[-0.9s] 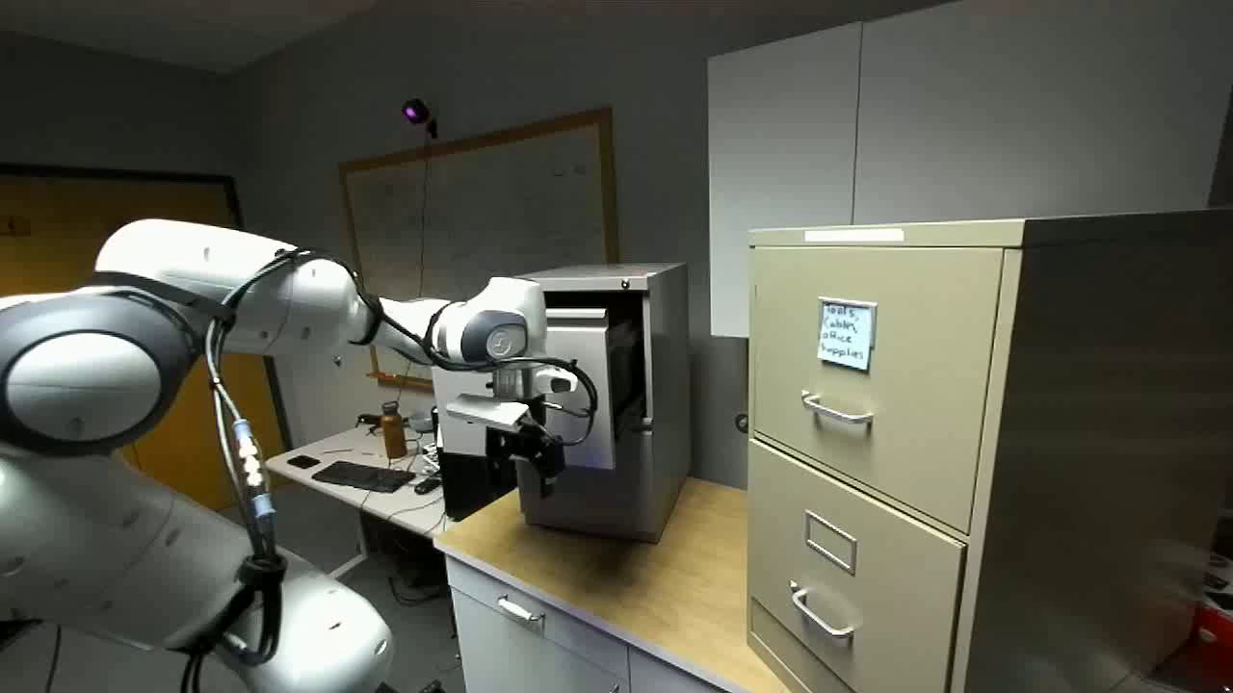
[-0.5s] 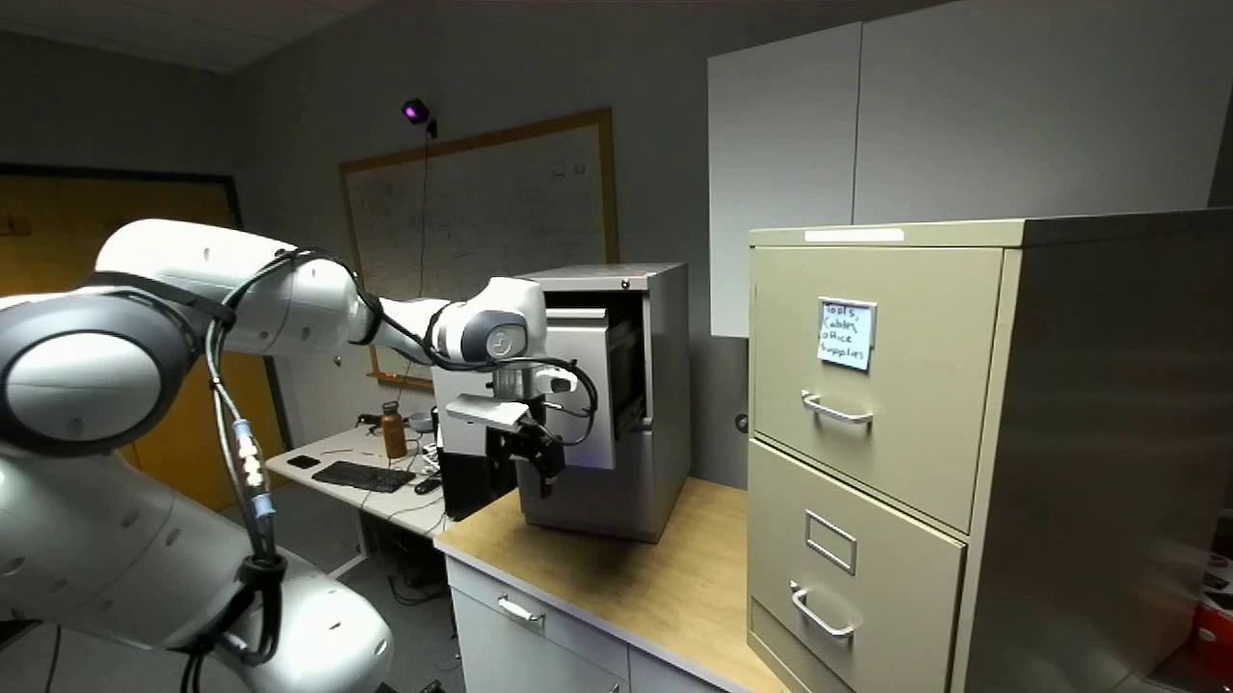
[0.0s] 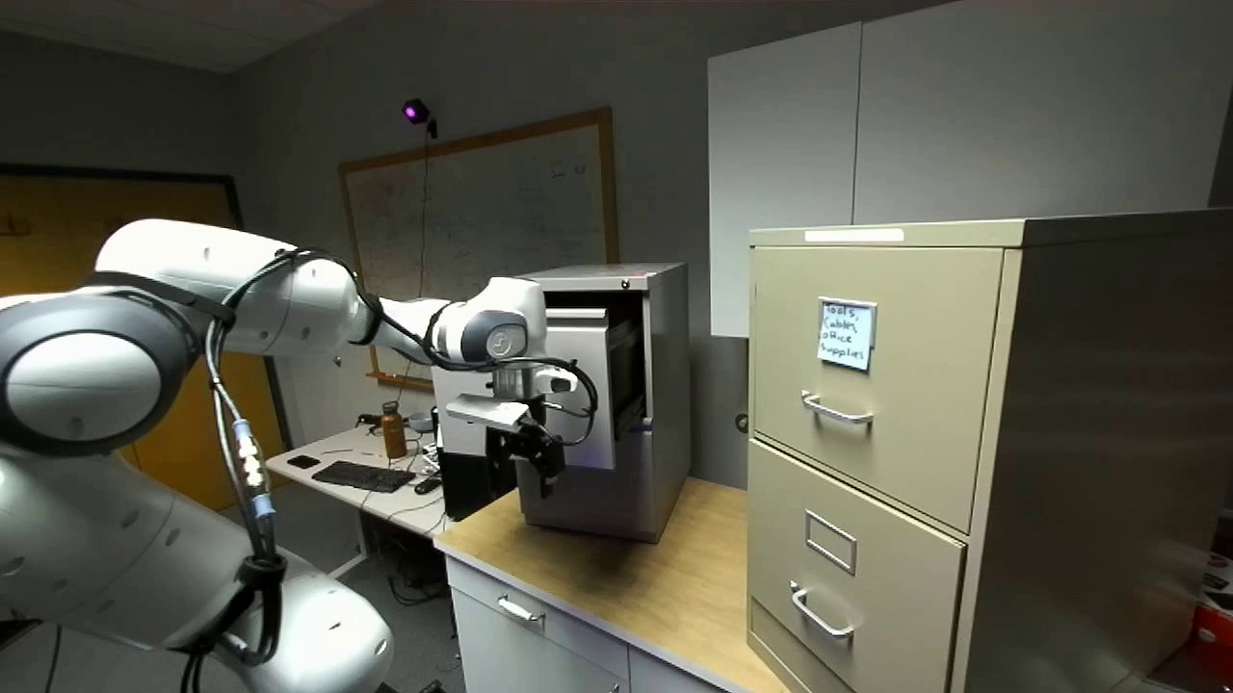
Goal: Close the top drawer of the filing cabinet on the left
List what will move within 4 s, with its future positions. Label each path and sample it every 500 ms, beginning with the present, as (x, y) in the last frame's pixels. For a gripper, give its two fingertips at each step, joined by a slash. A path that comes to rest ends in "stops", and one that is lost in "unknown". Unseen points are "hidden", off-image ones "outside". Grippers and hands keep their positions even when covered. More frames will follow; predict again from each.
gray top cabinet drawer: (534, 391) (534, 391) (534, 391) (534, 391) (534, 391) (541, 384) (555, 375) (564, 367) (572, 360)
gripper: (546, 496)/(507, 484) (546, 496)/(507, 484) (545, 487)/(505, 476) (542, 455)/(522, 451) (542, 409)/(542, 409) (545, 391)/(545, 391) (552, 377)/(552, 377) (575, 378)/(575, 378) (586, 375)/(585, 375)

